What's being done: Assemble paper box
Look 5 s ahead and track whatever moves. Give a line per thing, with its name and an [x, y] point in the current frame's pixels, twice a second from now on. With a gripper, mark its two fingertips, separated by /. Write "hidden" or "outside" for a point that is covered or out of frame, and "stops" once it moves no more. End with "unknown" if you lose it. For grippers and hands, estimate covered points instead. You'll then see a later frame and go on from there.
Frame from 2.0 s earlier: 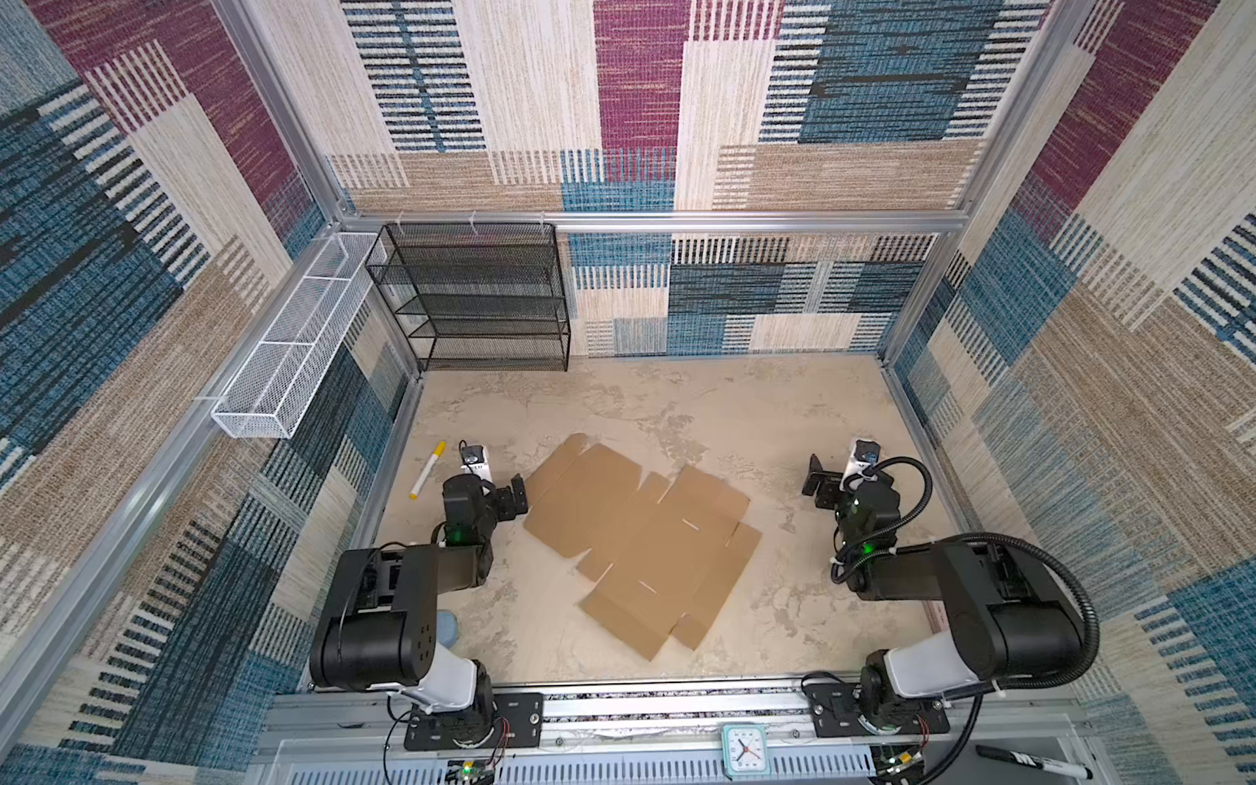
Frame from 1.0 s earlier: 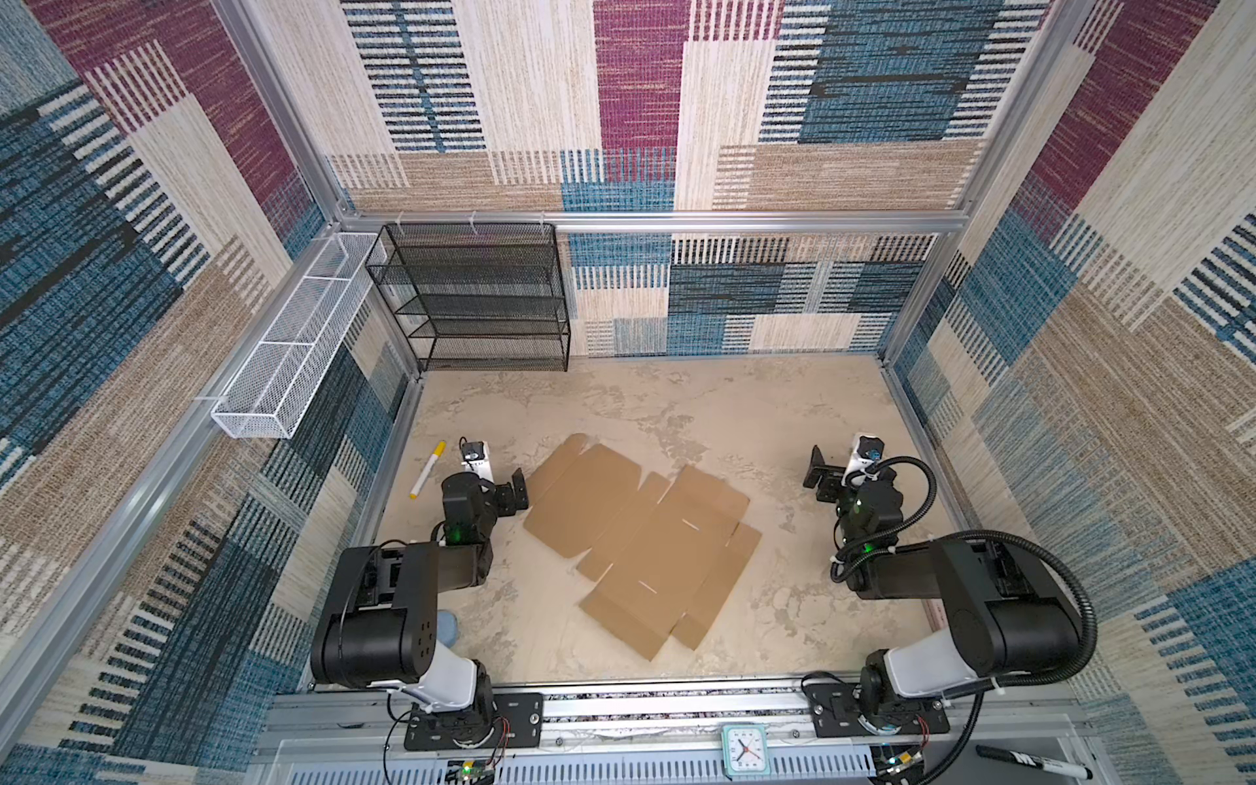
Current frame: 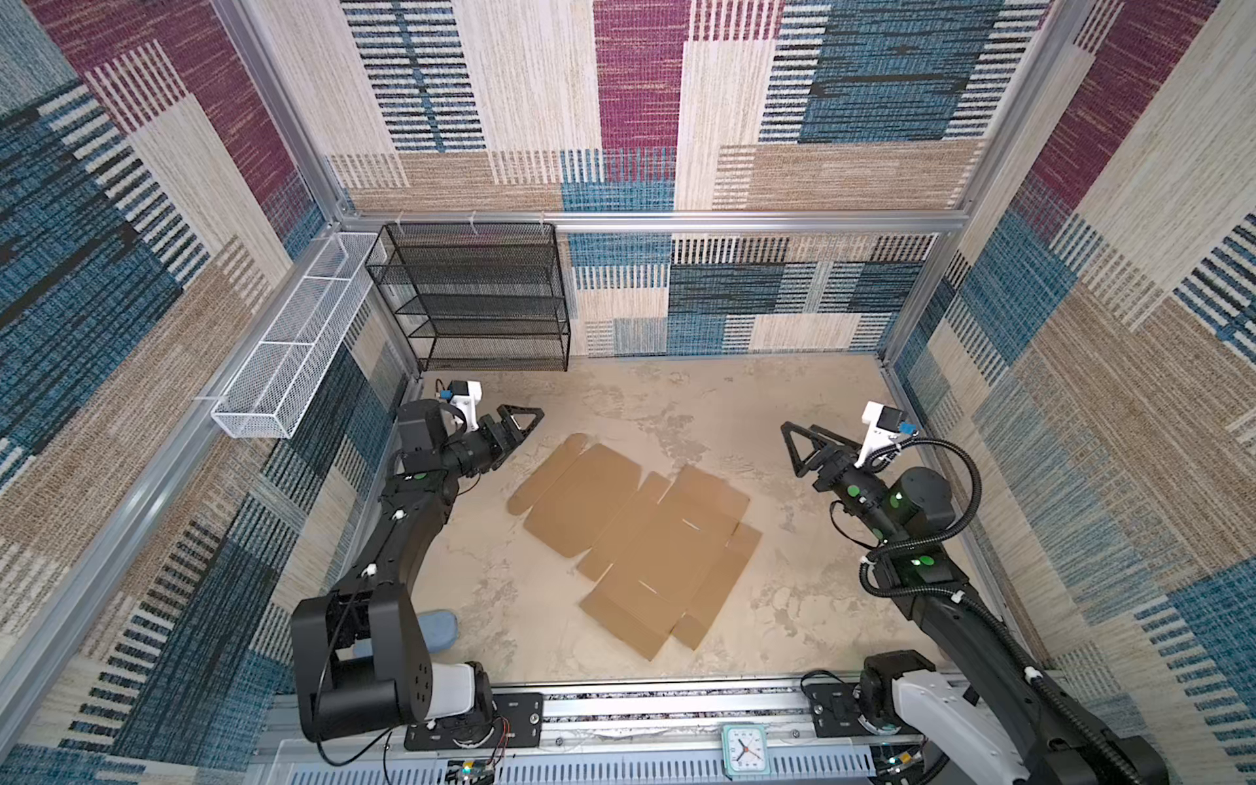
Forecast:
robot's left gripper: [523, 436]/[541, 415] [508, 466]/[538, 440] [503, 489]/[545, 469] [504, 491]/[546, 474] [505, 491]/[546, 474] [506, 491]/[547, 474] [511, 493]/[551, 476] [519, 488]/[557, 471] [525, 492]/[563, 477] [510, 494]/[553, 479] [486, 479]/[527, 463]
robot's right gripper: [783, 426]/[807, 429] [725, 515]/[752, 527] [738, 531]/[762, 548] [737, 539]/[757, 553] [730, 537]/[744, 544] [724, 532]/[734, 535] [719, 522]/[724, 523] [719, 493]/[736, 497] [720, 502]/[741, 505] [716, 546]/[737, 557] [702, 554]/[723, 569]

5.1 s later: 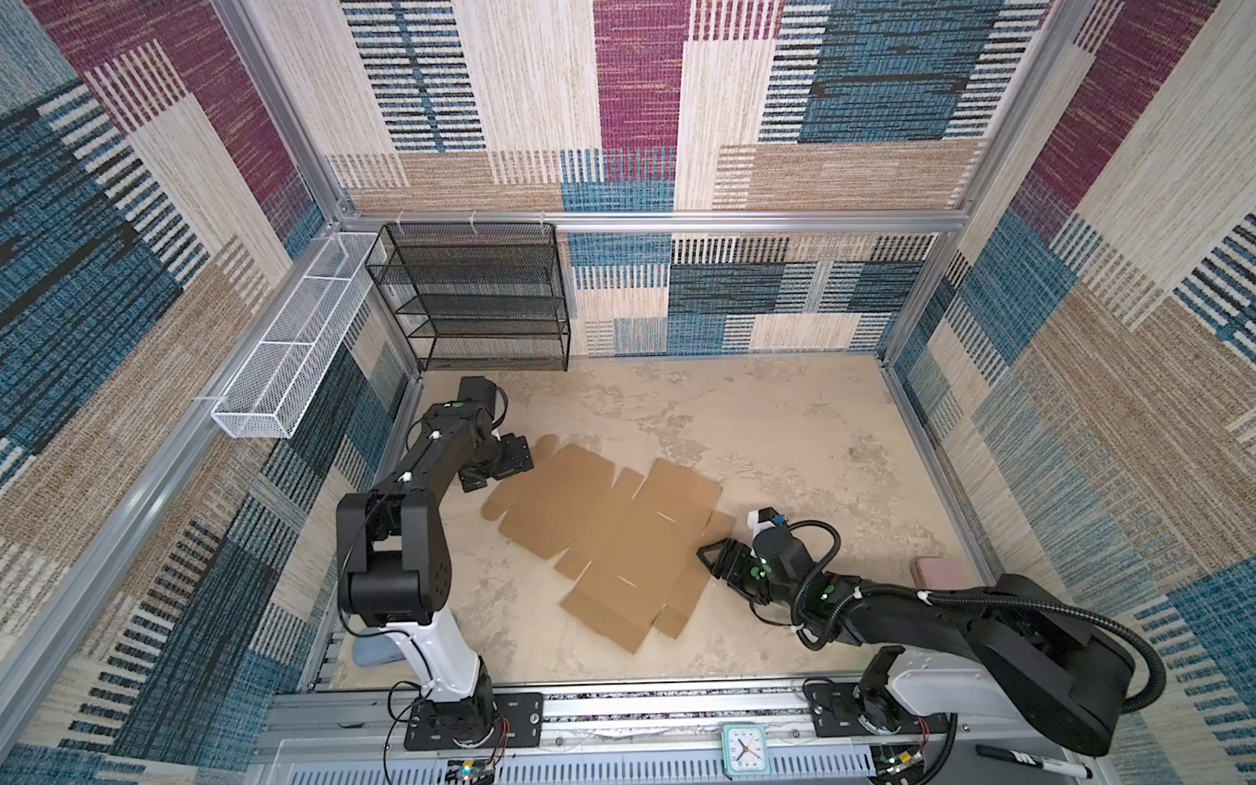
brown cardboard box blank: [614, 540] [614, 540] [613, 538] [614, 538] [614, 536] [648, 451] [666, 415] [678, 434] [659, 508] [670, 517] [671, 528]
robot's left gripper: [487, 483]/[528, 468] [486, 498]/[527, 486] [490, 505]/[530, 494] [493, 504]/[533, 493] [476, 475]/[519, 457] [473, 420]/[518, 410] [484, 389]/[531, 390] [470, 398]/[524, 399] [472, 401]/[526, 403] [488, 429]/[539, 433] [490, 448]/[538, 450]
robot's right gripper: [699, 553]/[719, 568] [694, 552]/[713, 568] [687, 551]/[698, 562] [695, 544]/[701, 548] [705, 530]/[707, 531] [718, 433]/[720, 433] [720, 367]/[722, 367] [731, 395]/[732, 394] [716, 464]/[718, 463] [722, 436]/[724, 435] [672, 441]/[672, 440]

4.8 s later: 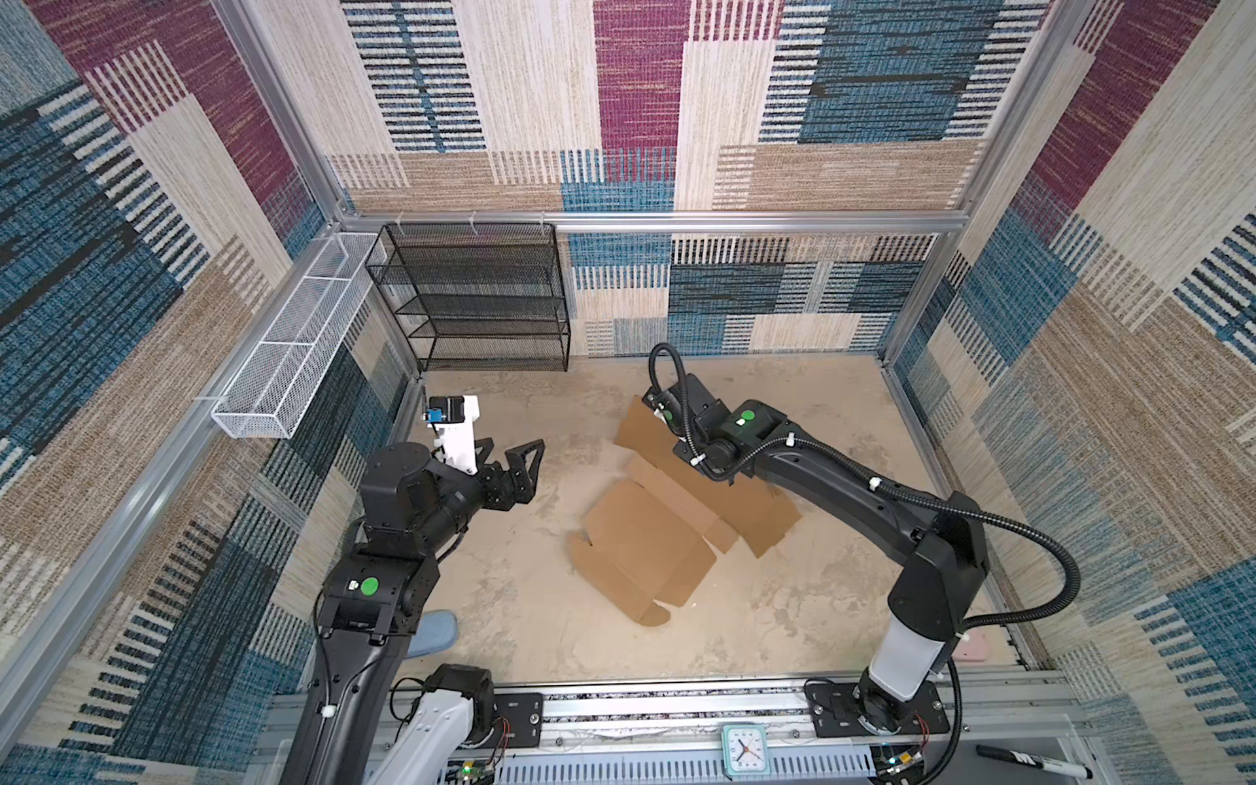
brown cardboard box blank: [679, 510] [659, 555] [673, 616] [653, 555] [653, 528] [650, 542] stops
robot's left gripper: [493, 442]/[542, 444] [484, 463]/[533, 462] [486, 491]/[532, 483] [487, 488]/[532, 478] [482, 484]/[528, 475] [503, 492]/[542, 477] [524, 500]/[558, 481] [541, 502]/[563, 475] [561, 525]/[577, 489] [579, 528]/[589, 505] [585, 523]/[591, 503]
robot's right gripper: [701, 431]/[702, 429] [651, 466]/[652, 465] [649, 507]/[649, 505] [643, 461]/[643, 460] [639, 462]/[639, 461] [636, 481]/[636, 480] stops

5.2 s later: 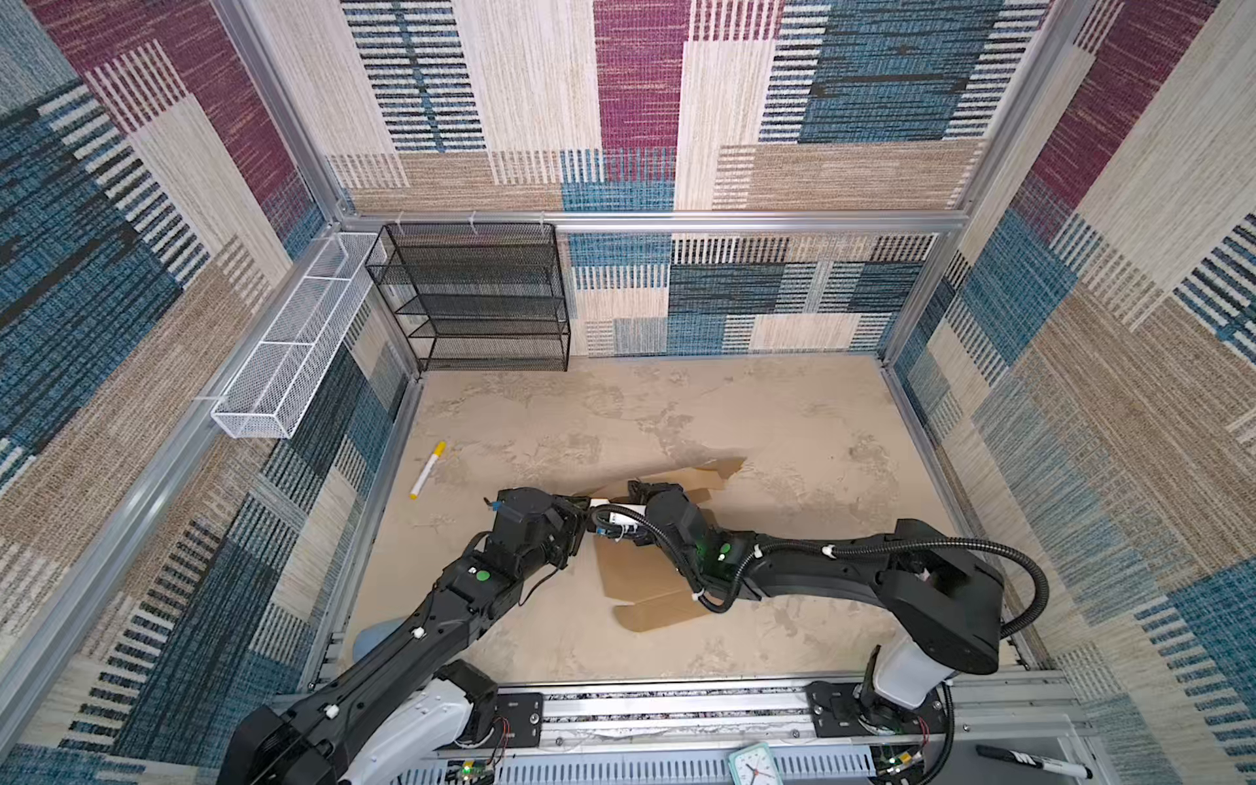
robot's left gripper: [587, 517]/[592, 499] [592, 505]/[594, 498] [590, 495]/[590, 494] [590, 494]/[590, 492] [589, 492]/[589, 491] [588, 489]/[588, 487] [588, 487]/[588, 485] [587, 488]/[587, 487] [583, 486]/[585, 479] [578, 489]/[581, 476] [594, 458]/[599, 446]
robot's right gripper: [631, 485]/[631, 484] [634, 490]/[635, 487] [633, 499]/[636, 486] [629, 497]/[659, 445] [665, 457]/[693, 456] [683, 487]/[695, 504] [673, 475]/[682, 490] [664, 469]/[668, 475] [666, 461]/[666, 462] stops

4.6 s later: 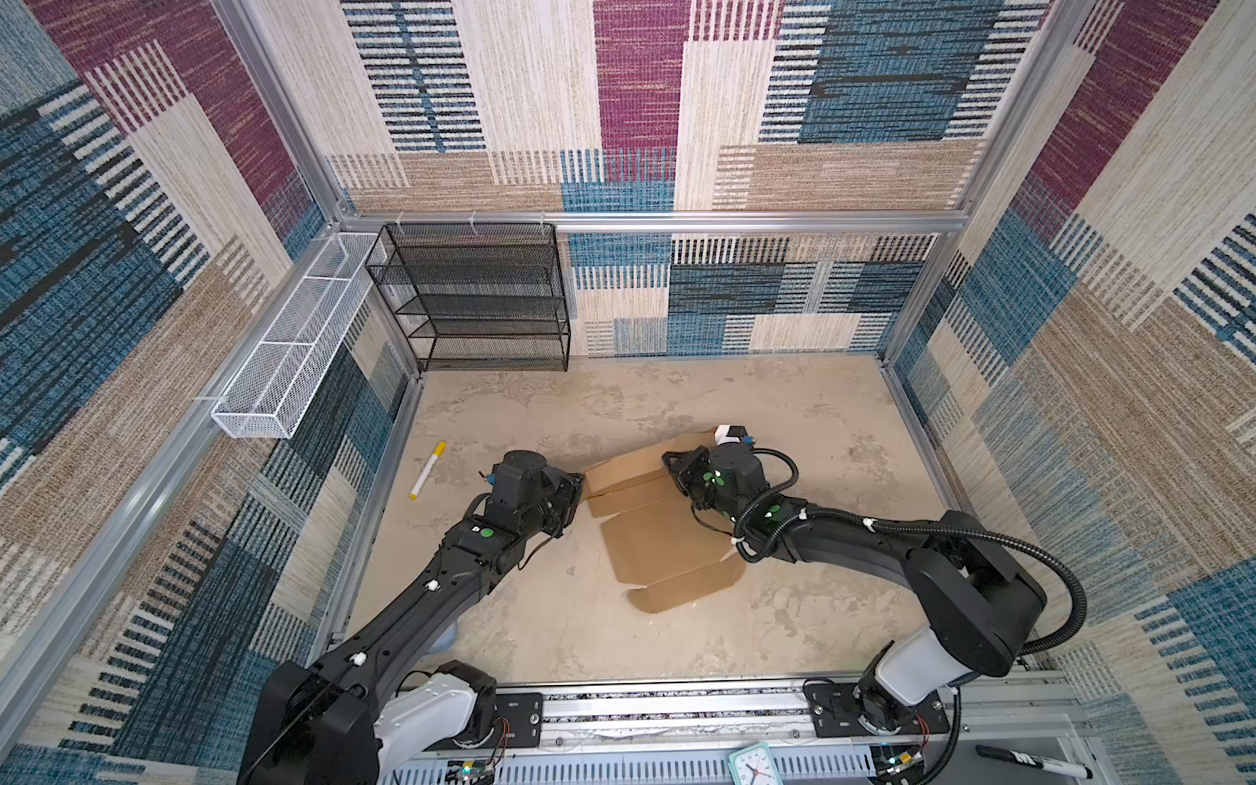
robot's left gripper: [579, 487]/[583, 475] [597, 457]/[603, 445] [598, 465]/[607, 455] [601, 476]/[612, 465] [610, 469]/[622, 458] [597, 468]/[608, 456] [578, 513]/[591, 501] [571, 505]/[584, 494] [530, 490]/[550, 481] [552, 490]/[572, 489] [544, 470]/[567, 472]

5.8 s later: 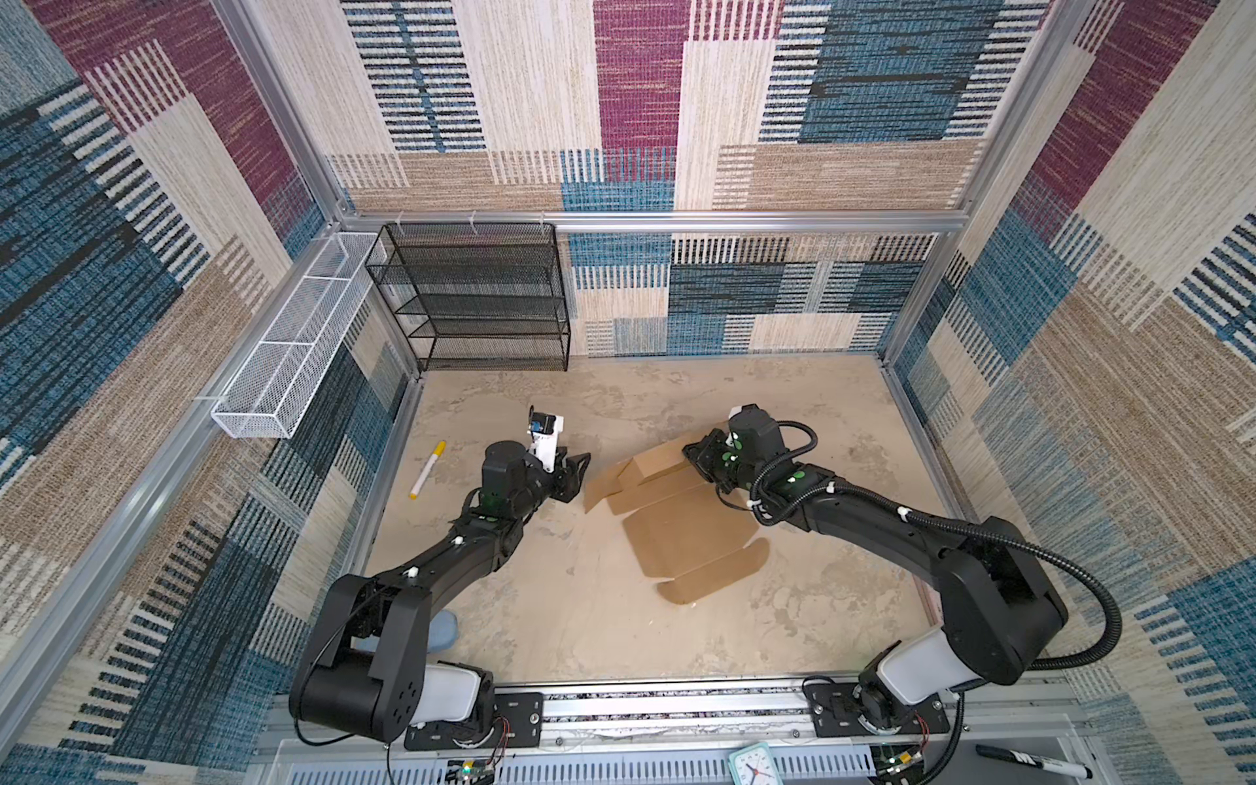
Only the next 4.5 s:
robot's left gripper: [567, 449]/[590, 456] [585, 456]/[605, 471] [596, 463]/[613, 480] [607, 471]/[624, 489] [603, 473]/[622, 491] [602, 478]/[622, 495] [608, 487]/[628, 502] stops

